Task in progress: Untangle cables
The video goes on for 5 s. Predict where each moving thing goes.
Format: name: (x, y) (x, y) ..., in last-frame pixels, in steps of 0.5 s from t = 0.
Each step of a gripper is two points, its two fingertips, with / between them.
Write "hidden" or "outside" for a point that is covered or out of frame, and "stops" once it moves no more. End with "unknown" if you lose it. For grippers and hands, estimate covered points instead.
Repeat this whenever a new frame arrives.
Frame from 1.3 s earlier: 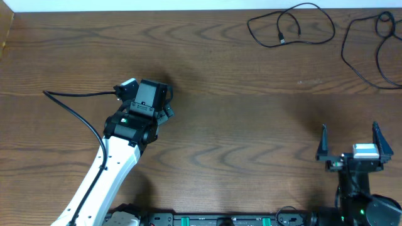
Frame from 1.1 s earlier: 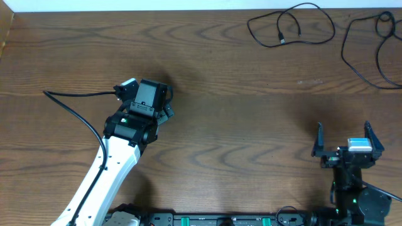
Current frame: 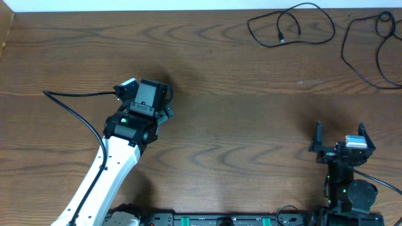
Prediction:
robot's left gripper: (131, 118)/(159, 103) (131, 118)/(159, 103) (131, 118)/(159, 103) (131, 118)/(159, 103) (131, 118)/(159, 103) (135, 108)/(163, 92) (130, 92)/(160, 77) (99, 115)/(133, 101) (96, 136)/(128, 120) (95, 157)/(129, 142) (98, 157)/(133, 143)

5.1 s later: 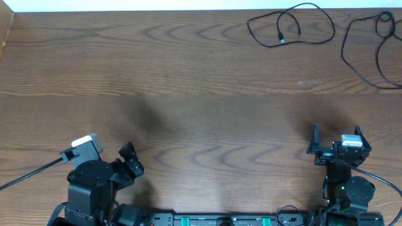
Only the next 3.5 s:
robot's left gripper: (97, 156)/(132, 143) (76, 161)/(112, 145) (84, 143)/(116, 129) (98, 132)/(131, 125) (103, 129)/(137, 126) stops

